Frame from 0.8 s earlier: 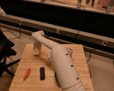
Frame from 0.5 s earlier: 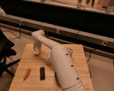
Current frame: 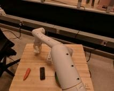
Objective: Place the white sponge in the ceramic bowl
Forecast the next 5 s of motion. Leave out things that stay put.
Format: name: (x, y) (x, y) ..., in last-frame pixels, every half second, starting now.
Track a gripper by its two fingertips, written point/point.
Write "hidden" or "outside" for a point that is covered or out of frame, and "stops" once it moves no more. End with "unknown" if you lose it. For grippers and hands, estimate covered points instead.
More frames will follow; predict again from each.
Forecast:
white sponge: (37, 50) (37, 49) (39, 49) (40, 49) (41, 50) (43, 50) (45, 51) (47, 51) (48, 51) (49, 52) (50, 53)
robot's right gripper: (38, 50)/(37, 50) (39, 49)/(38, 49) (40, 50)/(39, 50) (41, 50)/(40, 50) (42, 51)/(41, 50) (43, 51)/(43, 51) (45, 51)/(44, 51) (46, 52)/(45, 52) (49, 52)/(48, 52) (51, 53)/(50, 53) (51, 54)/(50, 53)

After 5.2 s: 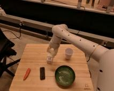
white sponge: (51, 53) (53, 54) (56, 55) (58, 57) (60, 59) (62, 61) (63, 63) (64, 65) (64, 66) (65, 72) (66, 77)
robot's right gripper: (52, 54)/(52, 54) (54, 54)/(53, 54) (57, 56)/(56, 56) (60, 58)/(59, 58) (61, 60)/(60, 60) (62, 61)/(61, 61) (63, 63)/(62, 63) (65, 66)/(61, 64) (68, 68)/(59, 64) (70, 68)/(57, 64) (71, 69)/(57, 64)

